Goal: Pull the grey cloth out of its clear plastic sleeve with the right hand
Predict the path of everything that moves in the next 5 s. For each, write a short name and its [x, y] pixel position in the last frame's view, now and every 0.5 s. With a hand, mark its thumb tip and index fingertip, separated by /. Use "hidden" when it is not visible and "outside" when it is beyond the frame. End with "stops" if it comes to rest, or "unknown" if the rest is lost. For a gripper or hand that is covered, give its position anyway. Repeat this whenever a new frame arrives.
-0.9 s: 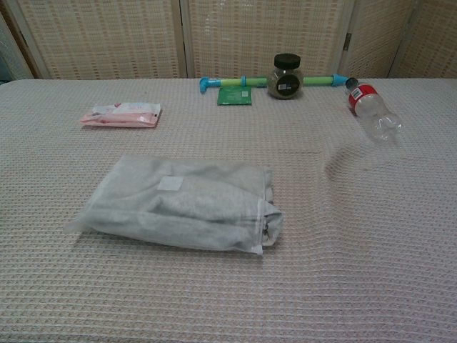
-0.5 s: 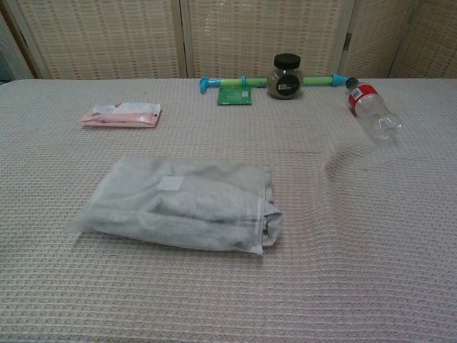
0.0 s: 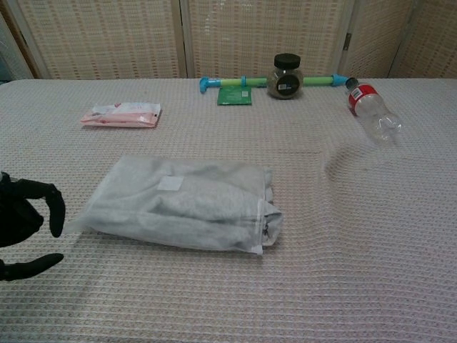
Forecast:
grey cloth: [187, 204] [187, 204] [187, 204] [187, 204] [188, 203] [190, 203] [187, 203] [184, 203] [180, 203] [176, 201] [172, 199]
clear plastic sleeve: [177, 203] [177, 203] [177, 203] [177, 203] [179, 202] [182, 202] [179, 202] [176, 202] [173, 202] [170, 200] [163, 197]
left robot hand: [63, 256]/[56, 236] [99, 226]/[102, 202] [89, 231]/[96, 204] [80, 230]/[82, 208] [80, 220]/[79, 212] [82, 222]/[80, 216] [77, 220]/[75, 214] [73, 217]/[70, 211] [70, 213]/[67, 208] [66, 209]/[63, 204] [59, 202]/[56, 197]
right robot hand: outside outside outside outside outside [395, 205]/[377, 170] [347, 226]/[340, 198] [308, 229]/[308, 205] [278, 230]/[280, 207] [258, 225]/[261, 208] [261, 212]/[265, 203]

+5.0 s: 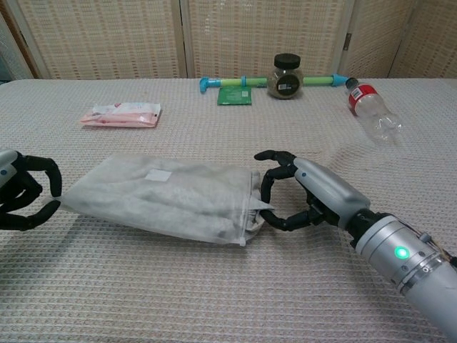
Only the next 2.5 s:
grey cloth: [172, 199] [195, 199] [252, 191] [330, 176] [325, 185] [325, 185]
clear plastic sleeve: [163, 197] [145, 192] [93, 183] [51, 171] [66, 190] [66, 190]
left robot hand: [59, 202]/[56, 197] [46, 189]/[44, 182] outside outside outside outside
right robot hand: [261, 212]/[265, 203] [307, 187]/[311, 179] [386, 132]/[389, 124] outside outside outside

